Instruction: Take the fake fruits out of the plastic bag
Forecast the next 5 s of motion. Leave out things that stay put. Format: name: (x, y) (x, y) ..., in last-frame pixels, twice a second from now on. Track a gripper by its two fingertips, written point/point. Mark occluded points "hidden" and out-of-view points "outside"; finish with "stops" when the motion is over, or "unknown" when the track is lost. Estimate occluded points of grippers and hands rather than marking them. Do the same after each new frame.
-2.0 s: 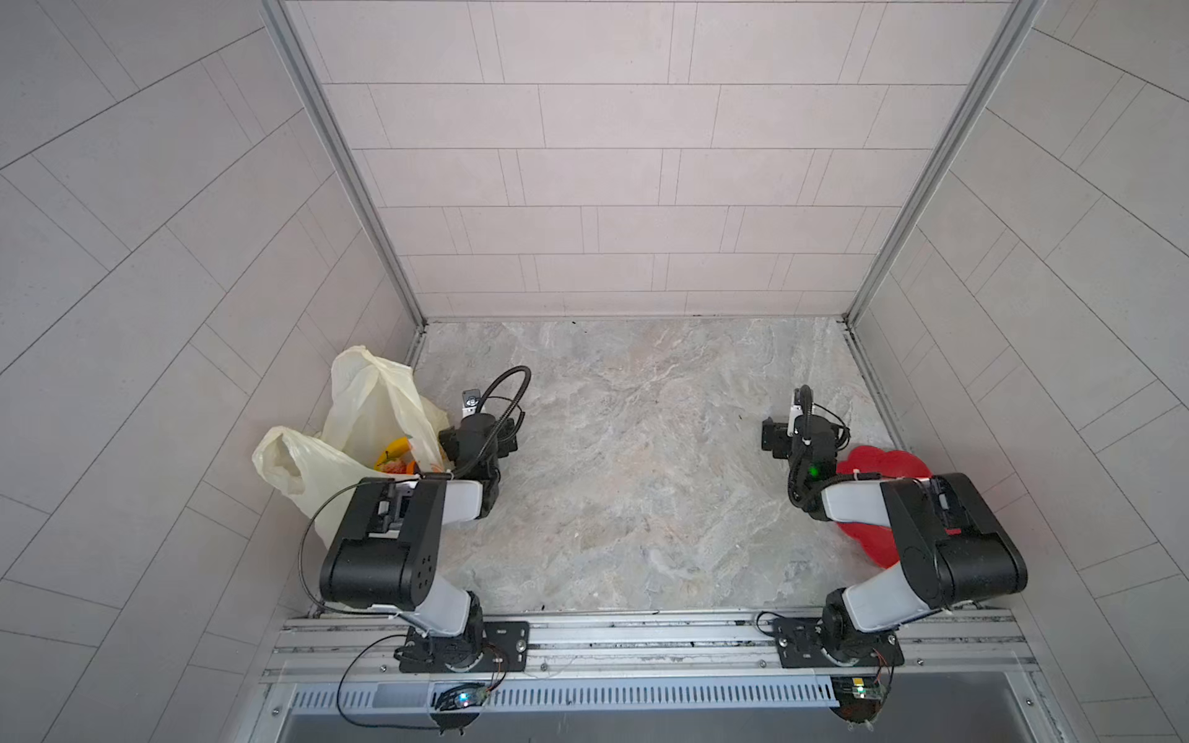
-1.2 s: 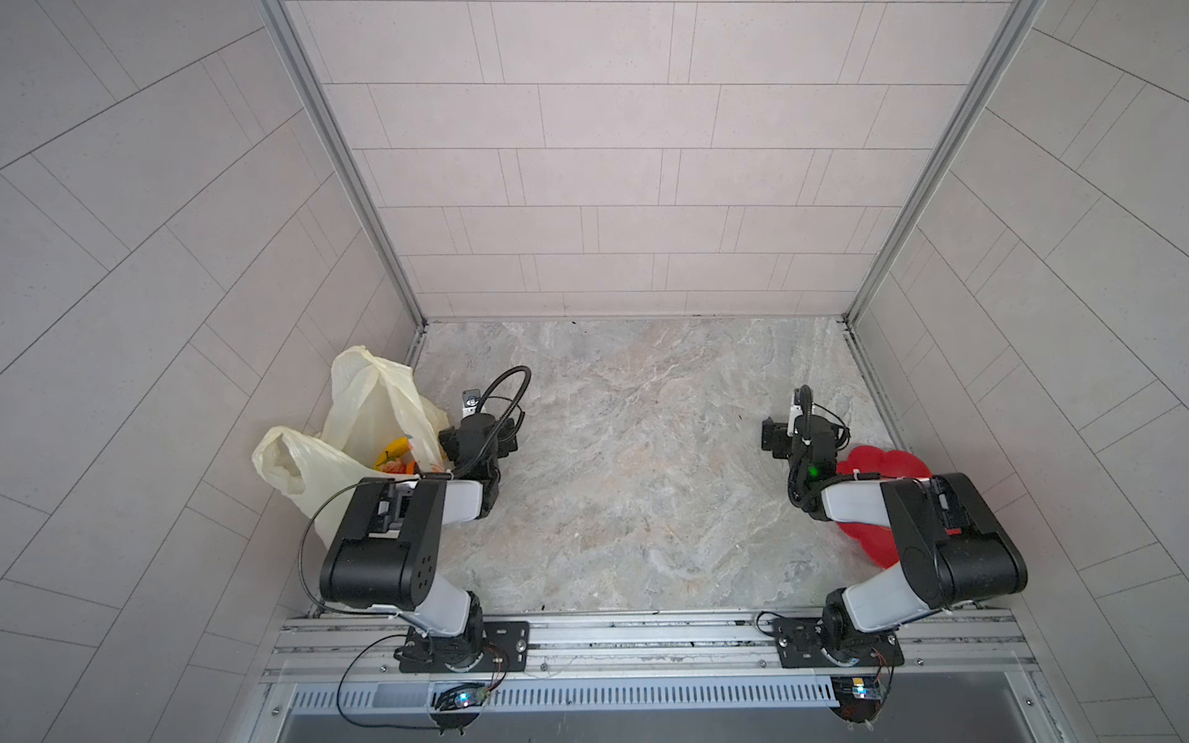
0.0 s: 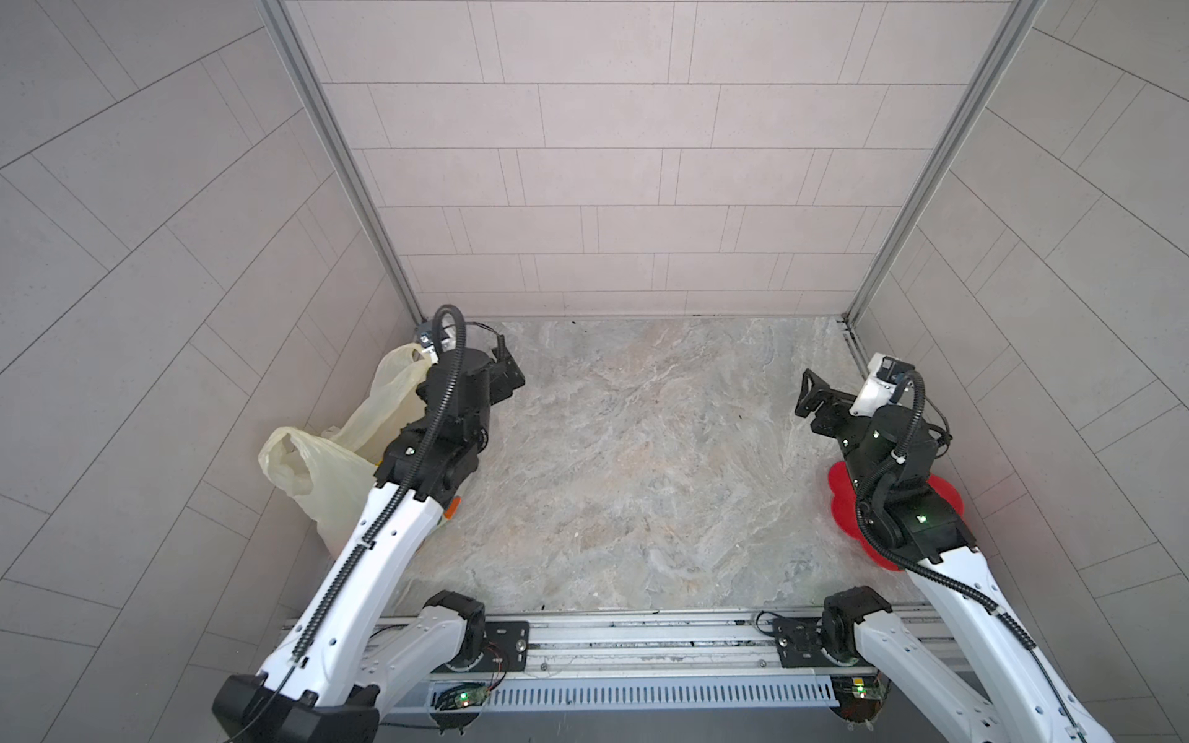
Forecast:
pale yellow plastic bag: (368, 463) (377, 464) (377, 464) (376, 461) (477, 409) (618, 399) (648, 400) (648, 407) (644, 410) stops
yellow banana: (412, 450) (420, 446) (420, 446) (420, 443) hidden (660, 409) stops
orange fruit: hidden (427, 463) (429, 459) hidden hidden (652, 424) stops
left gripper: (431, 358)/(505, 347) (416, 349)/(468, 353) (435, 353)/(457, 355) (449, 358)/(462, 358) (565, 360)/(576, 360) (684, 382)/(695, 382) (668, 376)/(698, 379) (626, 368)/(655, 371) (590, 383)/(605, 384) (568, 419)/(577, 424) (583, 421)/(590, 442)
right gripper: (808, 371)/(799, 412) (777, 422)/(780, 463) (765, 442)/(771, 483) (764, 441)/(769, 481) (765, 442)/(769, 481) (790, 447)/(789, 487) (789, 436)/(792, 478) (742, 408)/(747, 442) (704, 404)/(710, 427) stops

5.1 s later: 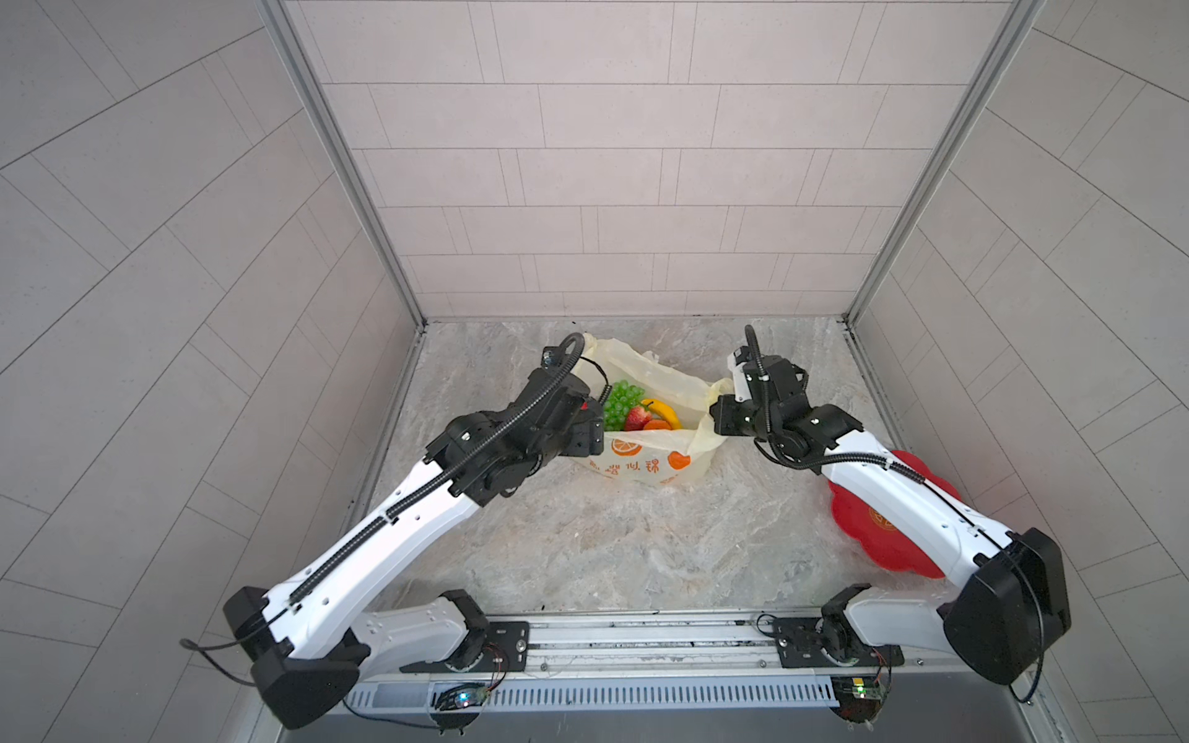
pale yellow plastic bag: (641, 414) (641, 414) (639, 429) (639, 431) (637, 435) (638, 432) (639, 429) (633, 429) (632, 433) stops
green grape bunch: (619, 401) hidden (615, 405) (617, 405) (609, 414) (609, 411) (609, 409) (607, 414) (607, 416) stops
left gripper: (587, 420)/(594, 444) (630, 403)/(646, 425) (565, 409)/(583, 409) (582, 425)/(598, 427) (556, 424)/(561, 431) (555, 422)/(560, 429) (554, 420)/(559, 427) (574, 431)/(580, 438) (567, 438)/(572, 446) (556, 445)/(562, 452) (549, 449)/(555, 457)
right gripper: (711, 411)/(713, 420) (713, 412)/(715, 422) (706, 433)/(710, 442) (708, 438)/(711, 448) (741, 446)/(741, 455) (745, 441)/(751, 462) (749, 437)/(760, 468) (680, 437)/(695, 466) (702, 427)/(708, 450) stops

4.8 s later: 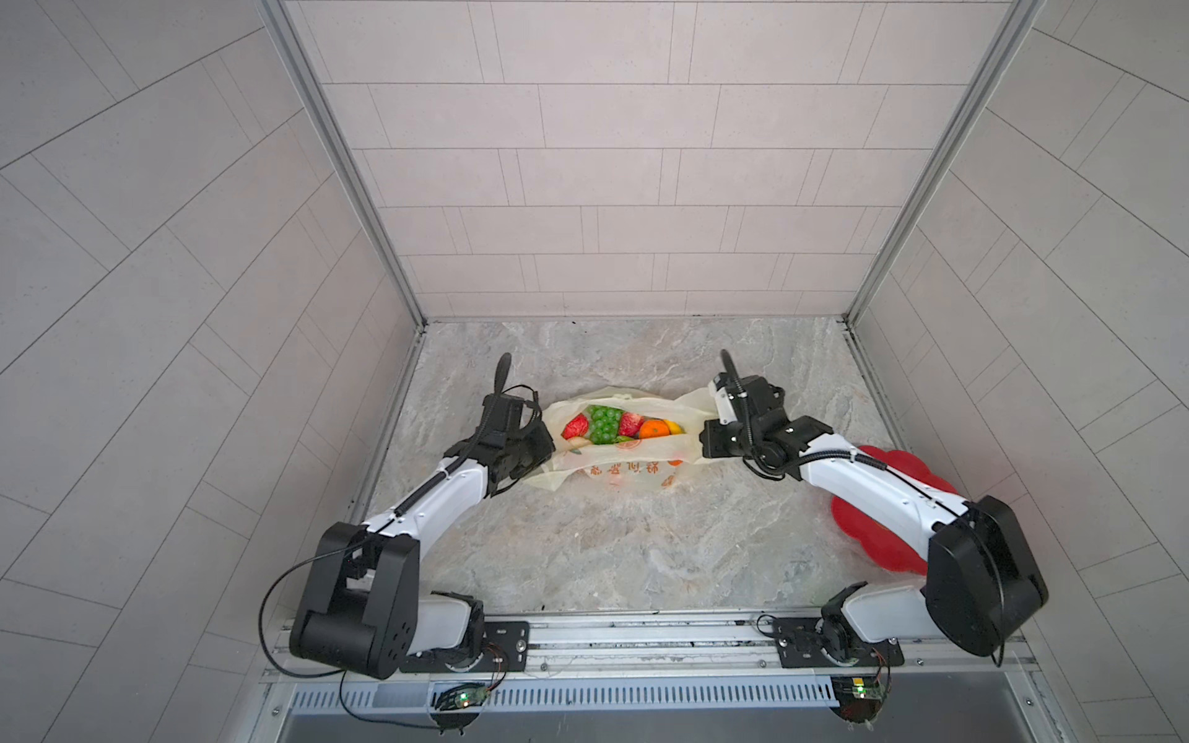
left gripper: (542, 448)/(548, 455) (557, 451)/(563, 459) (556, 454)/(561, 461) (569, 458)/(575, 465) (572, 451)/(578, 460) (590, 440)/(599, 454) (616, 432)/(630, 446) (618, 426)/(631, 437) (613, 418)/(623, 426) (558, 425)/(563, 432) (563, 425)/(568, 433)
right gripper: (700, 435)/(702, 444) (710, 435)/(711, 442) (688, 433)/(690, 441) (668, 426)/(670, 433) (680, 431)/(682, 437) (686, 436)/(687, 441) (688, 436)/(689, 442) (689, 435)/(691, 440) (694, 435)/(696, 440) (697, 421)/(698, 426) (684, 409)/(691, 427)

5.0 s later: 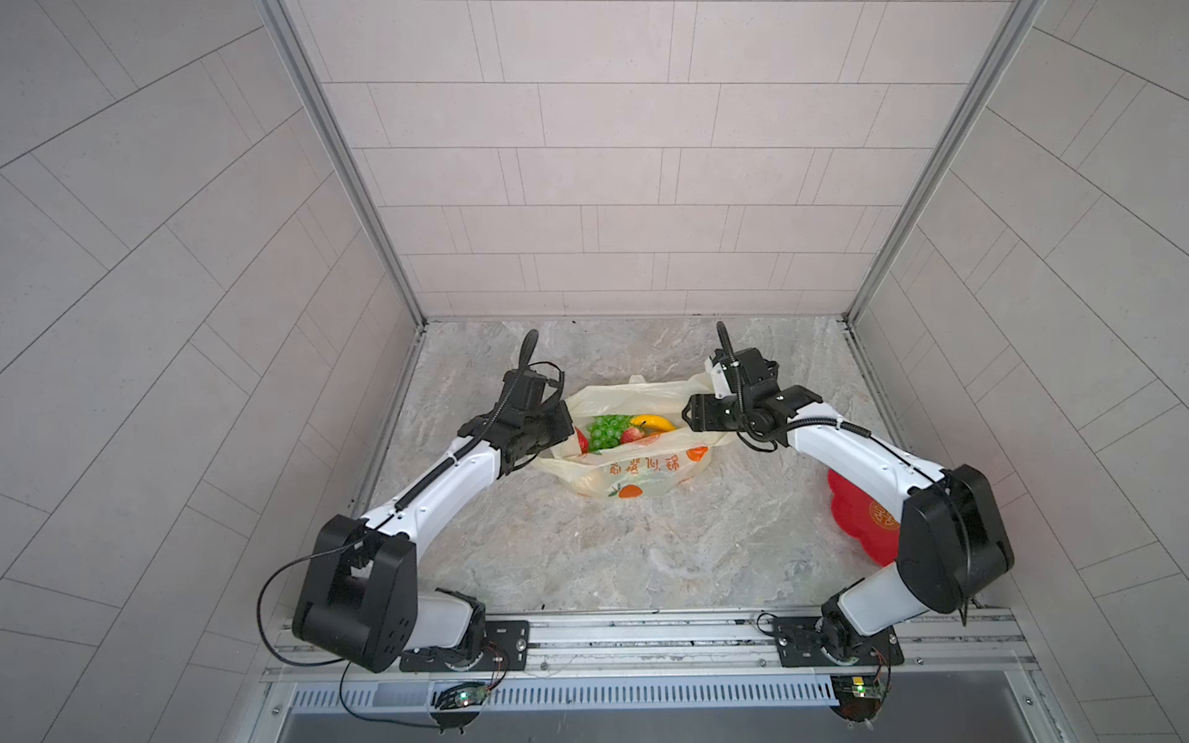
yellow banana: (652, 422) (652, 424) (653, 428) (655, 430) (662, 432) (663, 432) (656, 426) (654, 425) (663, 438) stops
left gripper: (563, 425)/(568, 433) (567, 428)/(572, 435) (559, 425)/(563, 433) (551, 426)/(555, 433) (556, 433)/(559, 440) (558, 441)/(562, 449) (556, 442)/(560, 449) (554, 439)/(558, 447) (544, 436)/(547, 444) (547, 440)/(552, 447) (569, 454)/(574, 461)
right gripper: (684, 409)/(691, 427) (651, 431)/(661, 454) (645, 470)/(659, 494) (657, 480)/(676, 506) (653, 437)/(669, 464) (651, 400)/(662, 419) (661, 399)/(671, 420) (672, 417)/(683, 441) (691, 446)/(698, 464) (694, 467)/(701, 482) (684, 477)/(692, 492)

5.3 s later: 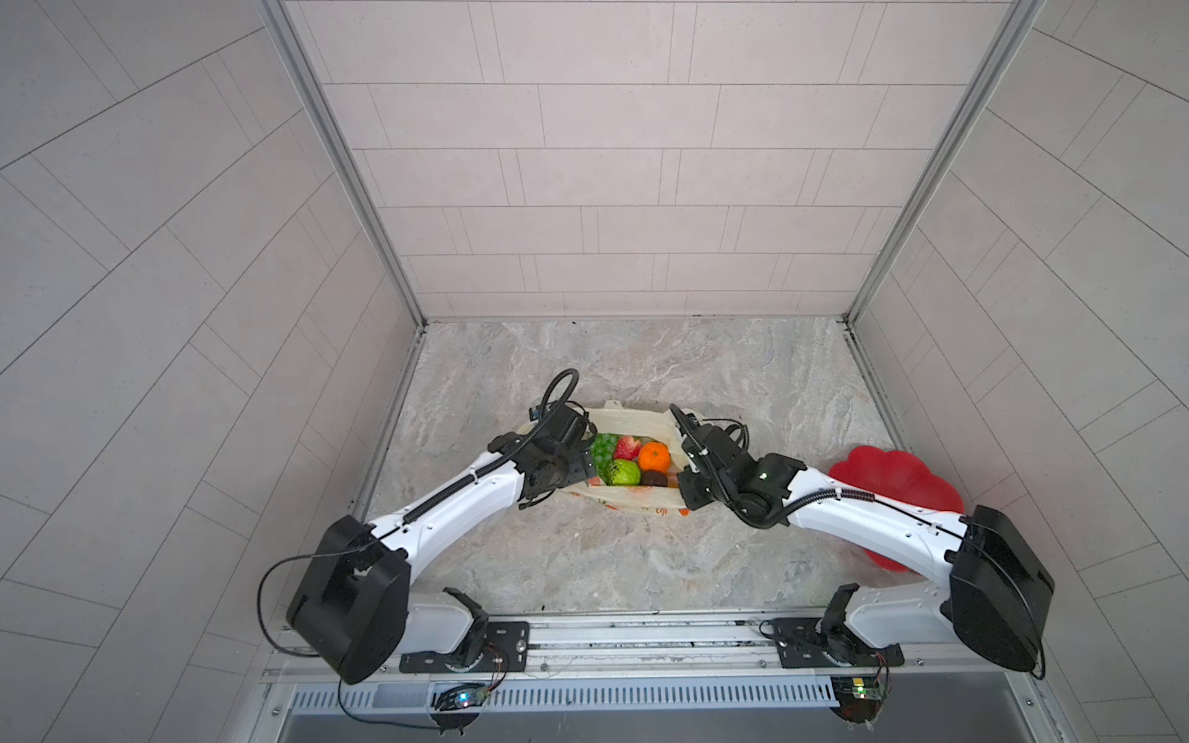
pale yellow plastic bag: (611, 459) (603, 439) (585, 418) (592, 439) (600, 450) (606, 447) (606, 446) (604, 444) (605, 439) (606, 435) (601, 428)
yellow banana: (660, 446) (641, 424) (615, 401) (628, 413) (635, 420) (635, 418) (633, 416) (632, 415) (628, 412) stops
orange fruit: (654, 457) (639, 437) (617, 418) (617, 424) (615, 428) (615, 428) (616, 425) hidden (615, 424) stops
green grape bunch: (600, 451) (589, 435) (567, 418) (567, 437) (567, 448) (567, 450) (567, 450) (567, 447) (568, 435) stops
red apple: (626, 448) (613, 435) (589, 420) stops
round green fruit: (622, 474) hidden hidden hidden (594, 456) stops
left gripper: (583, 464)/(589, 472) (555, 465)/(561, 473) (524, 461)/(529, 468) (535, 491)/(542, 497) (545, 507)/(553, 513) (551, 502)/(559, 508) (554, 499)/(561, 505) (557, 503)/(564, 508) (570, 500)/(577, 505) (579, 494)/(586, 499) (570, 487)/(577, 493)
right gripper: (680, 485)/(689, 502) (668, 437)/(673, 451) (648, 394)/(650, 407) (652, 426)/(658, 442) (647, 455)/(657, 474) (640, 467)/(651, 488) (627, 448)/(638, 470) (577, 418)/(588, 437) (564, 390)/(574, 407) (592, 389)/(604, 412) (714, 418)/(720, 445)

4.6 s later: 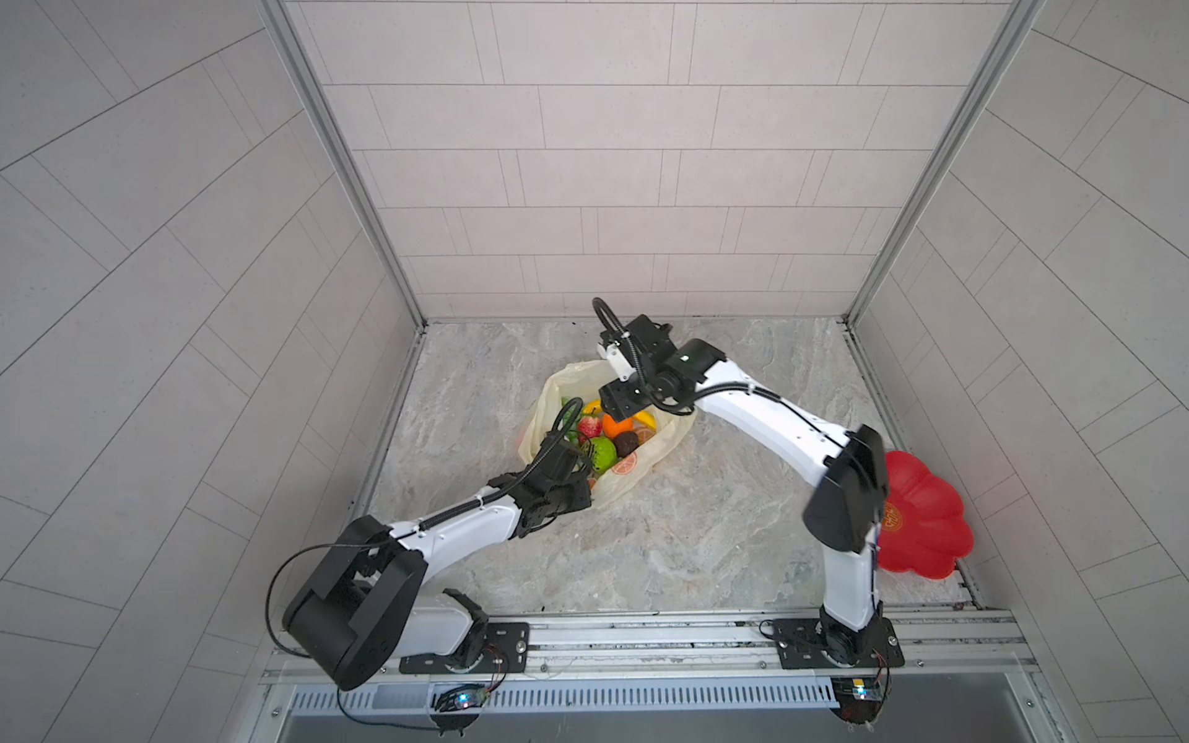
red flower-shaped plate: (899, 511) (899, 511) (899, 511) (899, 509) (885, 504) (826, 496) (758, 495) (752, 499) (752, 500) (736, 501) (711, 503)
right gripper: (602, 392)/(615, 418) (742, 424)/(747, 452) (794, 456)/(808, 480) (816, 479)/(834, 495) (811, 482)/(824, 492) (758, 486)/(770, 497) (691, 513)/(702, 524) (708, 475)/(719, 498) (767, 442)/(766, 467) (759, 448)/(756, 472) (729, 464)/(729, 489)

